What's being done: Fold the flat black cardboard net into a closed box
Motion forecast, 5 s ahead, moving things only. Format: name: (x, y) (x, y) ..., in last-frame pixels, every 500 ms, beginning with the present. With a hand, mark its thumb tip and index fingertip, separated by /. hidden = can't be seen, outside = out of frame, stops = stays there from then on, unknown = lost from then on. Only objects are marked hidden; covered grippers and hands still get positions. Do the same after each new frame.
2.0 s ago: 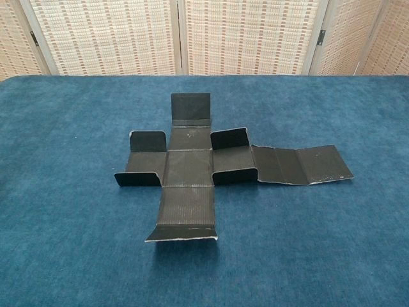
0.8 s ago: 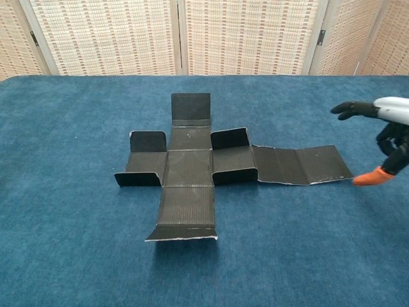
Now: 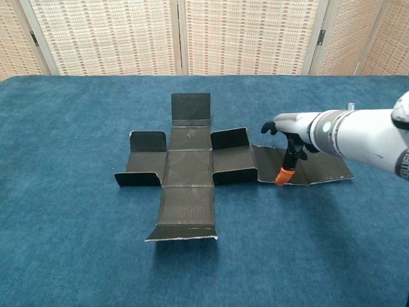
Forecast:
black cardboard box net: (208, 168) (208, 168) (208, 168) (208, 168) (206, 163) (200, 160) (194, 164) (190, 164) (190, 166) (187, 172) (190, 173)
left robot hand: outside outside outside outside outside (3, 151)/(22, 94) (57, 156)/(76, 105) (87, 167)/(105, 110) (115, 171)/(129, 109) (136, 174)/(149, 106) (146, 190)/(165, 127)
right robot hand: (277, 184)/(270, 134) (267, 187)/(254, 139) (267, 189)/(253, 140) (271, 189)/(254, 141) (268, 181)/(252, 137) (253, 169)/(240, 124) (254, 169)/(234, 122) (256, 166)/(230, 117) (251, 164)/(221, 116) (237, 154)/(194, 112) (231, 146)/(172, 117)

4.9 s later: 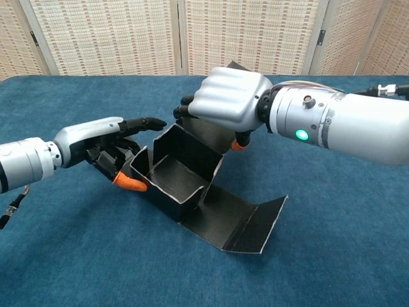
black cardboard box net: (191, 172) (185, 176) (178, 175) (175, 175) (161, 162) (143, 126) (121, 76) (119, 65) (125, 84) (125, 97) (133, 124)
left robot hand: (146, 188)/(165, 124) (146, 198)/(164, 140) (151, 205)/(160, 154) (154, 202)/(158, 155) (140, 184)/(145, 142) (120, 136)/(128, 117) (95, 77)/(114, 86) (89, 66)/(113, 78) (96, 92)/(114, 89) (99, 109)/(115, 95) (107, 144)/(127, 104)
right robot hand: (233, 146)/(175, 115) (224, 146)/(161, 125) (207, 145)/(146, 129) (199, 143)/(136, 122) (229, 129)/(171, 89) (286, 74)/(258, 23) (295, 57)/(275, 0) (224, 42)/(198, 0) (194, 33)/(164, 0) (173, 51)/(150, 0) (168, 109)/(153, 63)

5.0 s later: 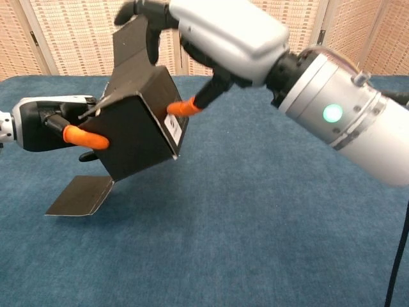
black cardboard box net: (133, 124) (150, 166) (160, 180) (162, 182) (164, 183) (165, 184) (166, 186) (167, 188) (168, 188) (171, 184) (172, 183)
left robot hand: (107, 144)/(127, 104) (129, 191)/(148, 136) (148, 209)/(161, 152) (149, 213)/(163, 155) (150, 217)/(165, 157) (149, 222)/(166, 160) (148, 224)/(166, 160) (149, 225)/(168, 160) (149, 224)/(168, 160) (151, 221)/(167, 161) (153, 216)/(166, 159)
right robot hand: (168, 109)/(153, 63) (187, 179)/(170, 142) (198, 198)/(177, 168) (200, 197)/(181, 168) (203, 198)/(179, 167) (205, 199)/(170, 167) (209, 204)/(167, 172) (208, 209)/(162, 179) (210, 213)/(164, 178) (212, 209)/(168, 172) (218, 210)/(174, 174)

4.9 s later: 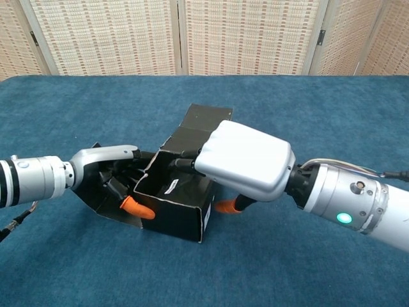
black cardboard box net: (172, 184) (172, 183) (171, 182) (177, 168) (182, 156) (180, 158) (180, 158) (174, 152) (169, 145) (164, 125) (167, 81)
left robot hand: (153, 216)/(166, 159) (153, 216)/(167, 159) (153, 214)/(165, 158) (154, 199)/(163, 147) (153, 186)/(162, 135) (142, 177)/(156, 115) (128, 161)/(141, 94) (116, 155)/(130, 89) (104, 148)/(119, 83) (94, 140)/(104, 93) (99, 185)/(117, 161)
right robot hand: (216, 207)/(171, 168) (227, 222)/(187, 195) (215, 210)/(185, 191) (226, 193)/(176, 159) (240, 179)/(179, 128) (261, 189)/(228, 117) (242, 212)/(244, 159) (210, 197)/(218, 146) (183, 182)/(197, 134) (172, 156)/(190, 118) (178, 106)/(194, 86)

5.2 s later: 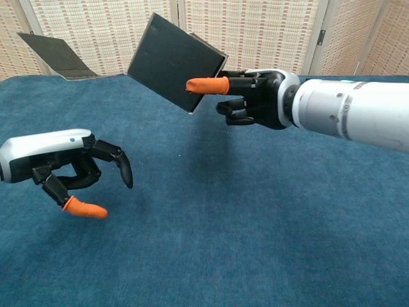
black cardboard box net: (170, 63) (179, 90) (178, 111) (176, 127) (183, 143) (183, 153) (179, 161) (176, 166) (175, 165) (181, 152) (187, 143)
left robot hand: (106, 214)/(130, 187) (85, 116)/(89, 66) (101, 107)/(118, 72) (127, 127)/(149, 91) (144, 158)/(167, 129) (149, 186)/(174, 160) (148, 196)/(171, 166) (146, 199)/(166, 173) (145, 197)/(166, 171) (141, 180)/(172, 139) (124, 154)/(156, 97)
right robot hand: (187, 86)/(198, 74) (204, 120)/(214, 95) (199, 145)/(210, 106) (194, 165)/(205, 119) (196, 182)/(203, 135) (198, 194)/(203, 144) (196, 203)/(200, 149) (195, 208)/(198, 152) (193, 207)/(198, 151) (196, 194)/(203, 140) (201, 184)/(209, 132)

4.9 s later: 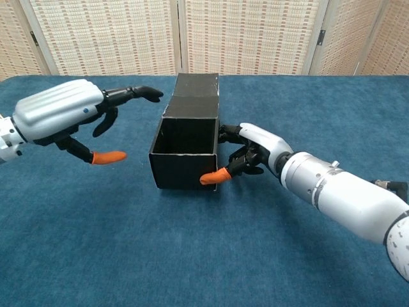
black cardboard box net: (188, 141) (184, 153) (183, 157) (183, 157) (183, 157) (185, 155) (190, 152) (183, 136) (171, 124) (166, 117) (160, 142)
left robot hand: (126, 155)/(159, 100) (115, 149)/(143, 84) (109, 157)/(131, 95) (120, 176)/(137, 131) (138, 185)/(152, 142) (156, 182)/(164, 138) (168, 182)/(172, 140) (163, 165)/(165, 127) (144, 159)/(150, 113) (139, 163)/(148, 112) (136, 171)/(147, 123)
right robot hand: (201, 180)/(208, 130) (203, 198)/(211, 138) (230, 196)/(231, 136) (240, 172)/(237, 119) (225, 146)/(221, 102) (238, 128)/(231, 86) (244, 126)/(237, 86) (256, 133)/(251, 104) (219, 108)/(213, 87) (183, 82)/(174, 61) (158, 108)/(156, 89)

